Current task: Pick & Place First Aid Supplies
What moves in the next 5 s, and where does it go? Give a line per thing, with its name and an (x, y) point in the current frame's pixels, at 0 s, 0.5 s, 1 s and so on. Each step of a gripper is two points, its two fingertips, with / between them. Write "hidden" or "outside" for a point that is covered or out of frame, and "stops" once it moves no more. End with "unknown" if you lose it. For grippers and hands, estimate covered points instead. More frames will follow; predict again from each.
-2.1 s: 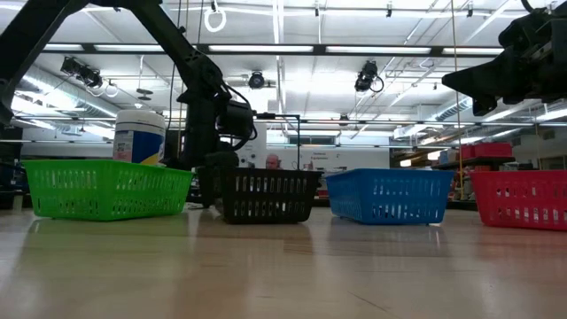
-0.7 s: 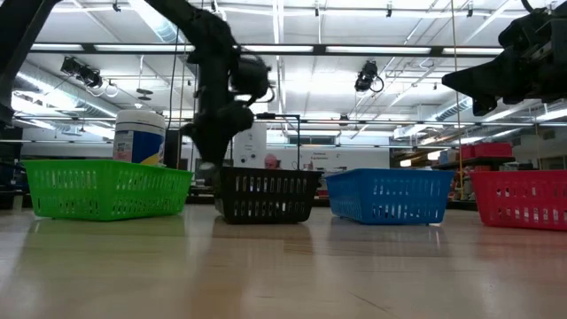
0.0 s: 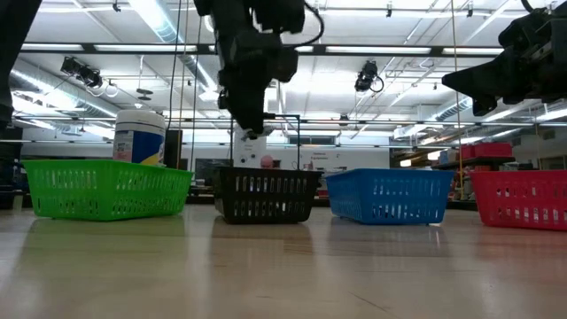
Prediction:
robot's left gripper: (251, 140)/(256, 134) (265, 131)/(269, 122) (260, 134)/(270, 117) (215, 137)/(222, 127) (196, 143)/(196, 143) (172, 160)/(172, 160) (135, 174)/(135, 174) (129, 186)/(129, 186) (136, 191)/(136, 192) (137, 194)/(136, 194) (131, 200)/(130, 200)

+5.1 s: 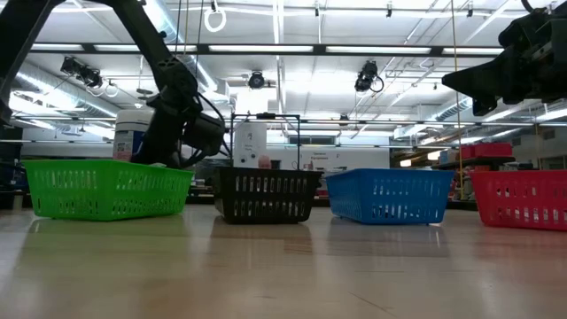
robot's left gripper: (133, 200)/(133, 201) (186, 196)/(186, 197) (229, 157)/(229, 158) (203, 167)/(198, 172) (188, 179)/(169, 185) (192, 175)/(178, 180) (175, 185)/(156, 188) (182, 197)/(161, 199) (178, 204)/(158, 206) (172, 206)/(157, 207) (170, 206)/(161, 207)

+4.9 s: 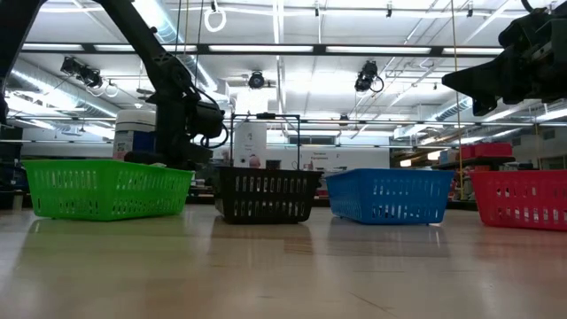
robot's left gripper: (170, 206)/(161, 207) (172, 200)/(163, 202) (177, 189)/(168, 191) (184, 189)/(170, 193) (178, 201)/(163, 205) (174, 205)/(163, 208) (169, 207)/(163, 208) (175, 193)/(168, 195) (193, 165)/(188, 167) (212, 159)/(206, 160) (261, 111)/(256, 108)

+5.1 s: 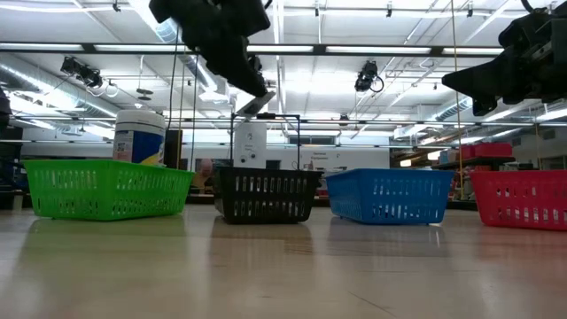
white wrapped bandage: (255, 105) (257, 119) hidden hidden hidden hidden hidden hidden hidden hidden hidden
robot's left gripper: (268, 102)/(262, 98) (270, 108)/(266, 100) (273, 159)/(272, 153) (271, 171)/(271, 164) (248, 137)/(235, 112) (167, 80)/(90, 44) (27, 107)/outside outside outside outside outside

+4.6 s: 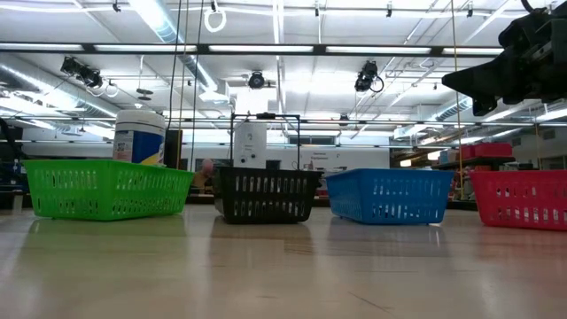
tan wrapped bandage: hidden hidden hidden hidden hidden hidden hidden hidden (229, 91) (256, 97) (260, 105)
robot's left gripper: outside outside outside outside outside outside outside (139, 105)/(99, 101) (232, 98)/(216, 100) (255, 104)/(247, 105) (256, 110)/(251, 108)

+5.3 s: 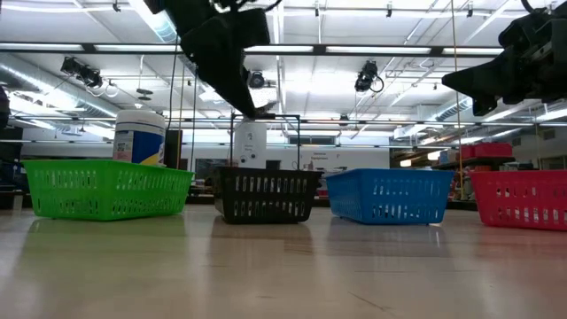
robot's left gripper: (255, 118)/(252, 115) (251, 157)/(248, 152) (250, 161)/(248, 154) (236, 152)/(230, 138) (194, 116)/(146, 94) (72, 79)/outside outside outside outside outside outside

